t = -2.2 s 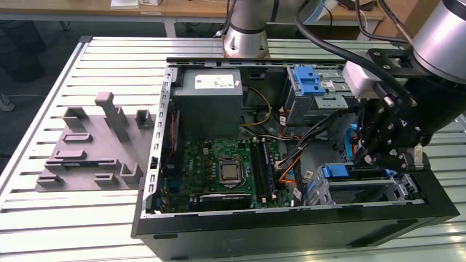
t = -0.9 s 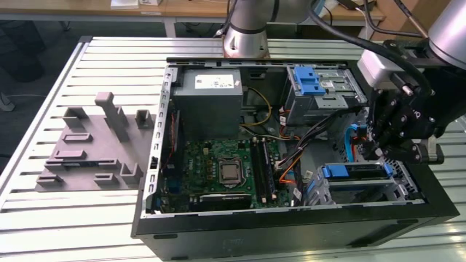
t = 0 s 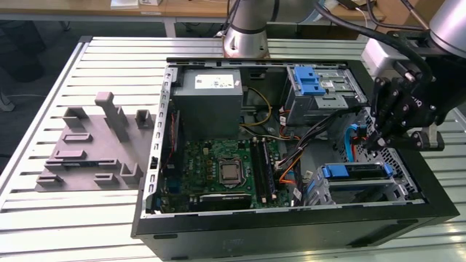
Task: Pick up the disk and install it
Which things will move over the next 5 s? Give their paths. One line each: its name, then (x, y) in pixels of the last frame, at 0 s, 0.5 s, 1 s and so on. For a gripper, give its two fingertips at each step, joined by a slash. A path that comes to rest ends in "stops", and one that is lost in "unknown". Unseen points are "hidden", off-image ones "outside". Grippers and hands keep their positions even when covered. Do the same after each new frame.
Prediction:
gripper: (372, 146)/(373, 147) (373, 144)/(373, 144) (374, 142)/(374, 143) (375, 141)/(375, 142) (375, 141)/(375, 142) (374, 140)/(376, 144) (372, 139)/(374, 144) (369, 134)/(372, 142) (371, 139)/(374, 146) stops

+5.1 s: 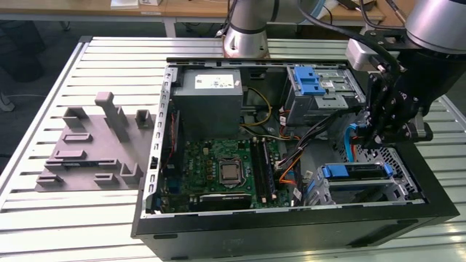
gripper: (369, 139)/(372, 146) (370, 138)/(373, 145) (369, 135)/(375, 146) (368, 137)/(373, 148) (367, 138)/(372, 148) (369, 141)/(371, 145) (371, 145)/(372, 149) (374, 151)/(376, 155) (373, 153)/(375, 157) (372, 156)/(374, 160) (372, 158)/(374, 162)

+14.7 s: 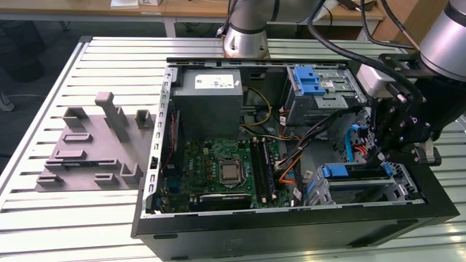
gripper: (373, 161)/(374, 161) (376, 158)/(376, 158) (379, 154)/(379, 155) (373, 155)/(373, 155) (370, 154)/(370, 155) (373, 150)/(373, 151) (377, 145)/(377, 146) (376, 144)/(376, 144) (374, 143)/(374, 143) (376, 139)/(376, 139) (375, 135)/(375, 136)

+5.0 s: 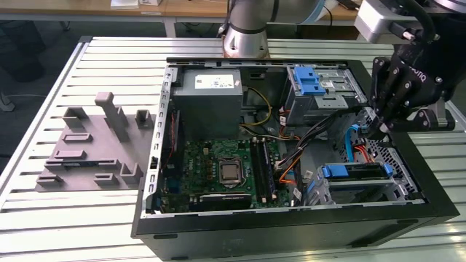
gripper: (375, 135)/(375, 136) (370, 128)/(370, 129) (368, 125)/(368, 125) (368, 125)/(368, 126) (365, 122)/(369, 129) (362, 121)/(368, 132) (360, 123)/(366, 133) (359, 126)/(365, 136) (359, 132)/(362, 138) (359, 135)/(361, 138) (356, 134)/(358, 138)

